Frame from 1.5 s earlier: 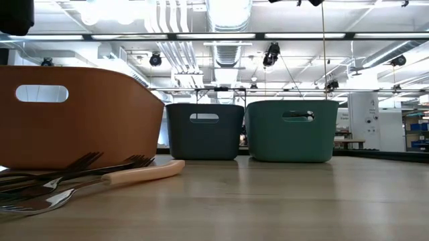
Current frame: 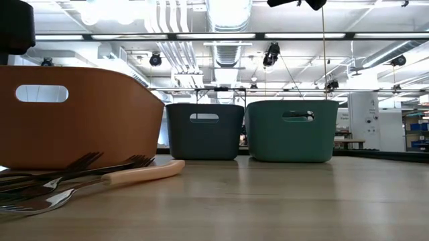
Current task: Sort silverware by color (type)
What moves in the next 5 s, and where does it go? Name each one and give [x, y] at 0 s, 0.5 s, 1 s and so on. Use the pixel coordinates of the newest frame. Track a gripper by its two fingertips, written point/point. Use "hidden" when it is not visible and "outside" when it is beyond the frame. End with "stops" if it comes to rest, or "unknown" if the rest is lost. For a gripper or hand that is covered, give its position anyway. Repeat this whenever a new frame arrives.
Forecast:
black fork: [30, 175] [24, 175] [17, 176] [8, 176] [7, 176] [8, 176] [8, 176] [9, 176] [11, 176] [16, 169] [19, 134]
black fork: [66, 174] [64, 174] [59, 174] [51, 175] [48, 175] [48, 175] [48, 175] [48, 175] [52, 175] [59, 176] [59, 176]
silver fork: [55, 182] [51, 183] [44, 184] [34, 185] [31, 185] [31, 185] [31, 185] [31, 185] [35, 186] [42, 186] [42, 186]
robot's right gripper: [269, 1]/[269, 5] [269, 2]/[269, 7] [269, 3]/[269, 7] [268, 1]/[268, 5] [268, 1]/[268, 5] [269, 6]/[270, 10] [271, 16]/[271, 19] stops

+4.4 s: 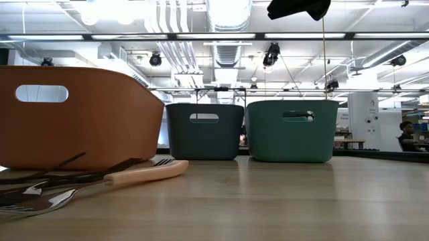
black fork: [15, 178] [19, 134] hidden hidden hidden [72, 94] hidden hidden hidden hidden hidden
robot's left gripper: outside outside outside outside [115, 60]/[115, 60] [92, 93]/[92, 93] [103, 107]/[103, 107] [101, 120]/[102, 120] [100, 121]/[103, 121] [111, 99]/[114, 98] [145, 28]/[145, 28]
robot's right gripper: [270, 14]/[270, 18] [270, 14]/[270, 18] [270, 14]/[270, 18] [270, 14]/[270, 17] [269, 14]/[269, 17] [268, 14]/[268, 17] [267, 13]/[268, 16] [267, 14]/[268, 17] [267, 14]/[268, 17] [259, 12]/[260, 14] [251, 19]/[253, 21]

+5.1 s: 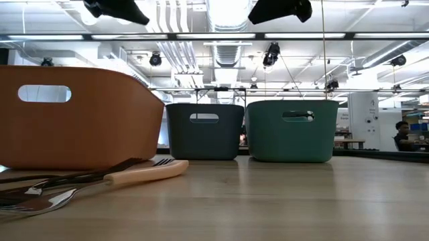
peach-handled fork: hidden hidden hidden hidden hidden hidden hidden hidden hidden [412, 135] [343, 63]
robot's left gripper: [147, 23]/[147, 23] outside outside outside outside outside outside outside outside outside outside
robot's right gripper: [250, 20]/[252, 22] [263, 38]/[266, 41] [367, 77]/[370, 78] [423, 110]/[426, 110] outside outside outside outside outside [405, 146]/[412, 147] [287, 48]/[288, 56]

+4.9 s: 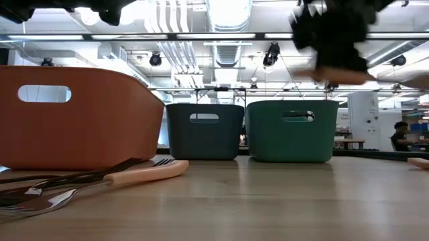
peach-handled fork: [367, 78] [244, 3] [232, 6] [230, 7] [236, 19] [224, 24] [220, 25] [237, 49] [258, 79] [278, 110] hidden
robot's left gripper: outside outside outside outside outside [236, 8]/[237, 8] [233, 11]/[234, 10] [221, 21]/[226, 16] [171, 11]/[175, 8] [151, 6]/[155, 1] [150, 6]/[155, 2]
robot's right gripper: [319, 78]/[322, 84] outside outside outside outside outside outside [217, 1]/[217, 3] [245, 49]/[246, 49] [263, 99]/[264, 100] [265, 124]/[267, 125]

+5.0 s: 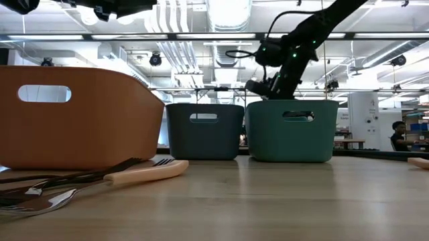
robot's left gripper: [150, 6]/[155, 2] [150, 6]/[154, 2] [150, 6]/[154, 2] [150, 6]/[154, 2] [150, 6]/[154, 2] [150, 6]/[154, 2] [152, 9]/[155, 1] outside [147, 12]/outside [62, 23]/outside outside
robot's right gripper: [265, 124]/[267, 125] [262, 128]/[263, 129] [262, 129]/[264, 129] [264, 131]/[266, 131] [264, 132]/[270, 133] [262, 124]/[269, 127] [254, 81]/[260, 84] [260, 38]/[264, 42] [262, 17]/[265, 19] stops

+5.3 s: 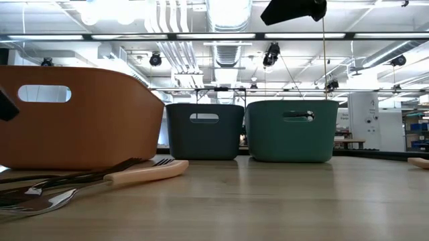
black fork: [59, 176] [59, 176] [59, 176] [58, 174] [52, 166] [46, 158] [38, 154] [22, 165] [11, 172] [17, 165] [8, 174]
silver fork: [42, 186] [42, 186] [44, 185] [46, 184] [46, 182] [47, 179] [45, 178] [34, 186] [26, 190] [35, 185] [25, 192]
dark metal fork: [88, 178] [88, 178] [88, 178] [89, 178] [92, 178] [95, 178] stops
robot's left gripper: [16, 115]/outside [28, 132]/[13, 136] [1, 180]/outside [6, 182]/outside [5, 183]/[5, 184] outside outside outside outside outside outside

